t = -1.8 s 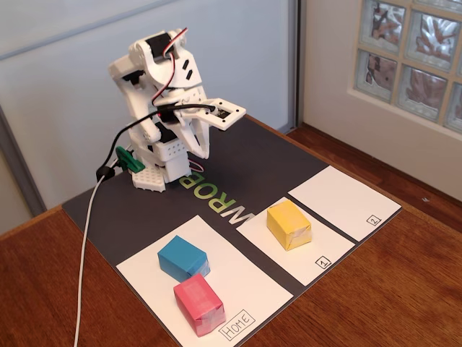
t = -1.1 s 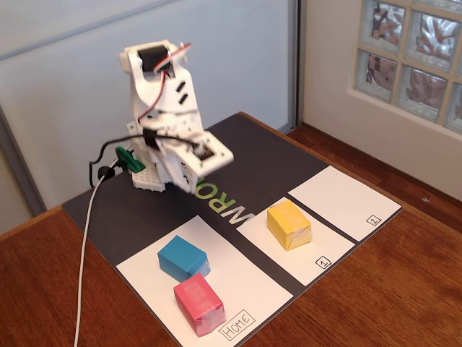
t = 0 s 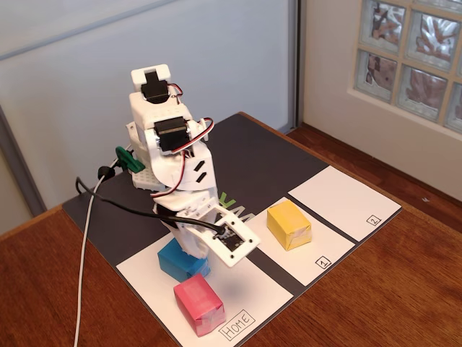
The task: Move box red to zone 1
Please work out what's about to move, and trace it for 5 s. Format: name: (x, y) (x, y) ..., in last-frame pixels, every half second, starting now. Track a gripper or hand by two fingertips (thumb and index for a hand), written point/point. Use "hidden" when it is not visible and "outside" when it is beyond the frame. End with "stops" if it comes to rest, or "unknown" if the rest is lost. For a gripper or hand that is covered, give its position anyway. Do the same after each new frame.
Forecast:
red box: (199, 304) (199, 304) (199, 304) (199, 304) (199, 304) (199, 304) (199, 304) (203, 306) (207, 309) (209, 312) (211, 312)
white robot gripper: (199, 257)/(205, 255) (198, 176)/(202, 174) (193, 175)/(197, 174) (191, 183)/(196, 181) (191, 203)/(197, 201) (183, 250)/(195, 245) (159, 287)/(201, 267) (158, 308)/(209, 282) (173, 316)/(219, 292) (186, 318)/(224, 296) (191, 327)/(229, 301)

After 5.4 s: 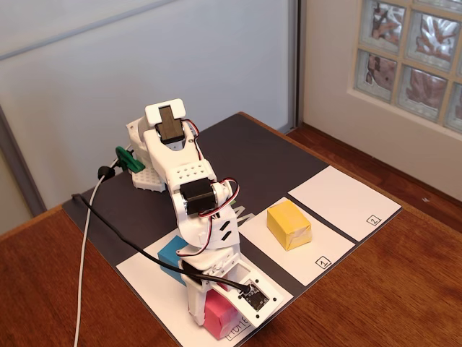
red box: (218, 309) (215, 270) (231, 199) (265, 162) (285, 175) (296, 194) (302, 230) (307, 250) (321, 237) (317, 225) (299, 228)
yellow box: (289, 225) (289, 225) (289, 225) (289, 225) (289, 225) (289, 225) (289, 225) (288, 224) (287, 222) (284, 220) (281, 214)
white robot gripper: (200, 323)/(230, 301) (195, 286)/(226, 264) (215, 217)/(239, 195) (256, 180)/(269, 157) (279, 193)/(287, 169) (292, 211)/(297, 186) (298, 248)/(303, 223) (304, 268)/(307, 241) (320, 256)/(319, 230) (316, 243)/(317, 218) (296, 244)/(302, 221)

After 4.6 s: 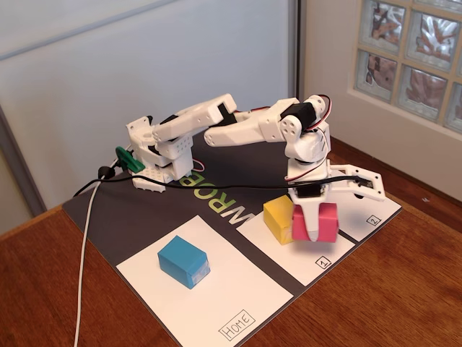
red box: (315, 222) (295, 230) (288, 215) (282, 210) (284, 219) (290, 227) (293, 230) (302, 234) (303, 238) stops
yellow box: (284, 219) (280, 213) (278, 206) (277, 202) hidden (277, 202) stops
white robot gripper: (314, 240)/(315, 215) (292, 245)/(298, 222) (284, 232)/(291, 208) (278, 227)/(285, 203) (280, 236)/(287, 212) (287, 242)/(293, 219) (290, 246)/(296, 223) (299, 251)/(305, 226) (301, 258)/(306, 225) (302, 238)/(307, 207) (298, 172)/(303, 157)

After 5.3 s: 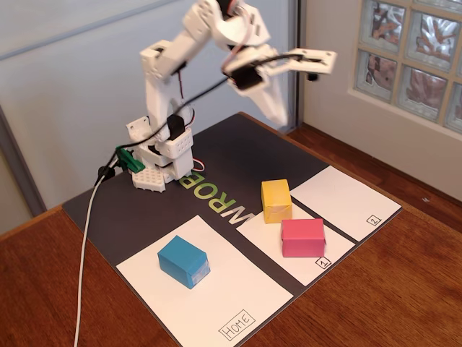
white robot gripper: (282, 126)/(284, 121) (212, 146)/(216, 144) (209, 179)/(212, 177) (211, 184)/(214, 183) (213, 190)/(216, 189) stops
human hand: outside outside outside outside outside outside (5, 166)/(9, 175) (18, 151)/(25, 162) (4, 144)/(8, 152) outside outside

